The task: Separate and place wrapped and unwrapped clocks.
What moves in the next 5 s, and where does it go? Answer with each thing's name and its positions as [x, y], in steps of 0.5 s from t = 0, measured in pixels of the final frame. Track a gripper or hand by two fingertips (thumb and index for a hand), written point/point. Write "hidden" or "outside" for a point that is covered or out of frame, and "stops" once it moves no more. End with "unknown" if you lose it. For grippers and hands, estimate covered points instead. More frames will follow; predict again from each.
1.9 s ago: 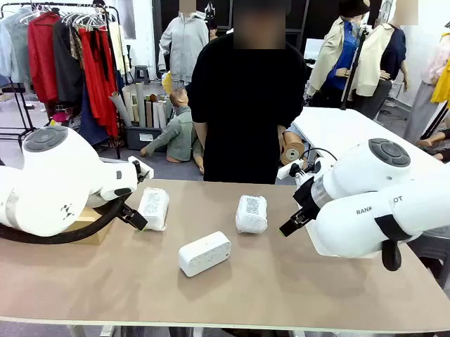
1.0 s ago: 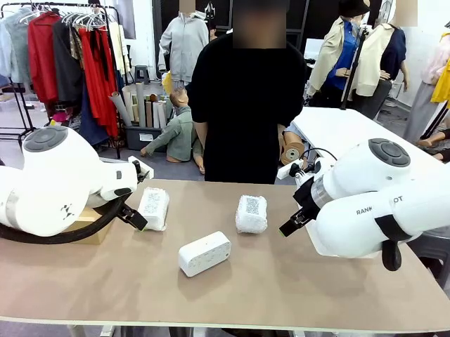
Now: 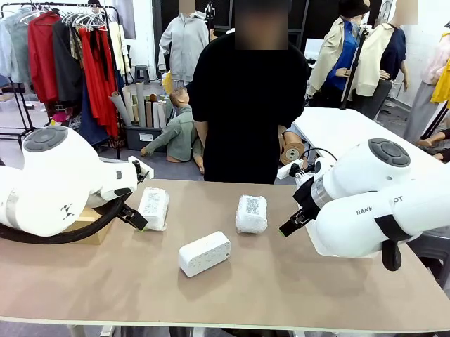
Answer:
robot's left gripper: [141, 228]/[119, 213] [141, 228]/[119, 213] [141, 229]/[119, 214] [149, 235]/[130, 220] [138, 212]/[132, 193] [131, 199]/[135, 176] [132, 196]/[136, 174] [133, 196]/[139, 175] [130, 179]/[139, 158] [114, 166]/[125, 145] [97, 152]/[109, 135]
robot's right gripper: [305, 216]/[283, 232] [305, 216]/[283, 232] [305, 217]/[283, 232] [295, 220]/[274, 237] [293, 207]/[282, 227] [297, 186]/[294, 207] [298, 183]/[296, 204] [296, 186]/[299, 208] [299, 170]/[311, 190] [306, 145]/[315, 164] [316, 136]/[327, 153]

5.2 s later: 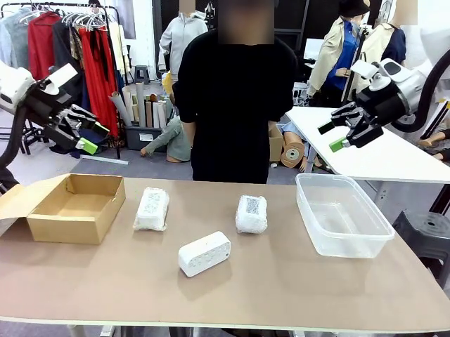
hand on the left: outside outside outside [192, 177]/[191, 180] [193, 177]/[192, 180] [193, 176]/[193, 180] [198, 176]/[198, 180] [205, 176]/[205, 180] [205, 176]/[206, 180] outside outside
hand on the right: outside outside outside [269, 185]/[271, 191] [259, 170]/[260, 175] [250, 155]/[249, 159] [242, 160]/[239, 169] [234, 178]/[231, 196] [231, 181]/[229, 202] [226, 181]/[225, 203] [224, 184]/[223, 206]
robot's left gripper: [95, 150]/[107, 134] [106, 143]/[114, 128] [106, 144]/[115, 130] [103, 149]/[114, 136] stops

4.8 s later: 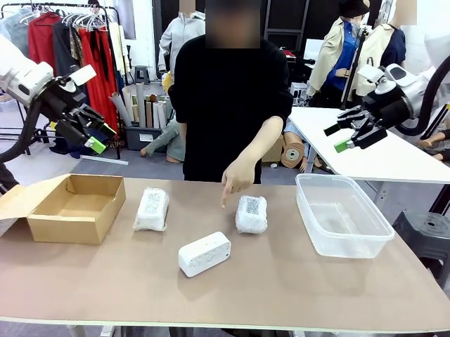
robot's right gripper: [325, 133]/[335, 148] [296, 139]/[312, 157] [253, 167]/[267, 190] [225, 199]/[241, 223] [220, 204]/[235, 229] [220, 206]/[236, 231] [212, 214]/[229, 239] [201, 226]/[217, 250] [197, 237]/[213, 261] [199, 242]/[215, 265] [200, 246]/[216, 267]

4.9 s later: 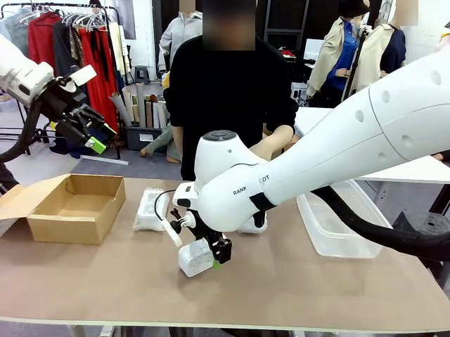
white unwrapped rectangular clock: [205, 254] [206, 256] [207, 249] [213, 213] [219, 176] [224, 143] [226, 134] [226, 135] [231, 135] [246, 137] [260, 138]
robot's right gripper: [200, 246]/[216, 268] [203, 251]/[212, 264] [204, 244]/[213, 257] [209, 219]/[216, 230] [221, 180]/[227, 190] [221, 140]/[225, 151] [223, 131]/[227, 141] [222, 132]/[226, 142] [222, 132]/[226, 142] [224, 132]/[228, 143] [259, 136]/[263, 145]

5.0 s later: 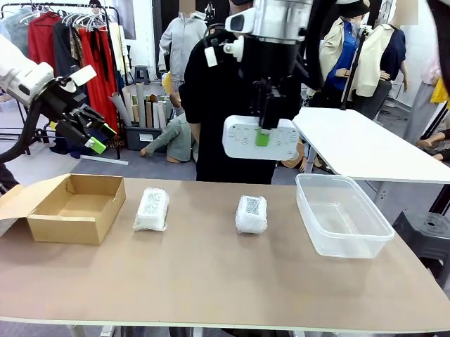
white unwrapped rectangular clock: [260, 138] [312, 152] [334, 162] [344, 169] [343, 170] [348, 176] [349, 183] [342, 189] [341, 190] [340, 193] [343, 201]
robot's right gripper: [259, 136]/[263, 145] [312, 147]/[314, 157] [340, 161]/[337, 170] [346, 165]/[341, 173] [345, 165]/[340, 173] [350, 172]/[343, 178] [352, 180]/[342, 183] [347, 186]/[334, 188] [346, 187]/[333, 189] [346, 191]/[333, 193] [350, 201]/[337, 201]

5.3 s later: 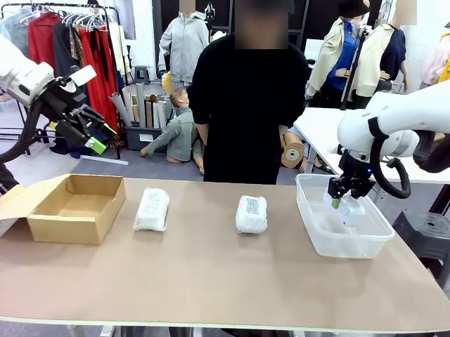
white unwrapped rectangular clock: [344, 206] [343, 214] [342, 220] [341, 223] stops
robot's right gripper: [349, 204]/[336, 205] [346, 213]/[333, 212] [344, 217]/[331, 217] [344, 222]/[331, 222] [345, 221]/[328, 222] [350, 218]/[325, 218] [350, 216]/[326, 217] [350, 217]/[326, 217] [350, 217]/[326, 217] [349, 207]/[326, 210] [349, 190]/[334, 197]

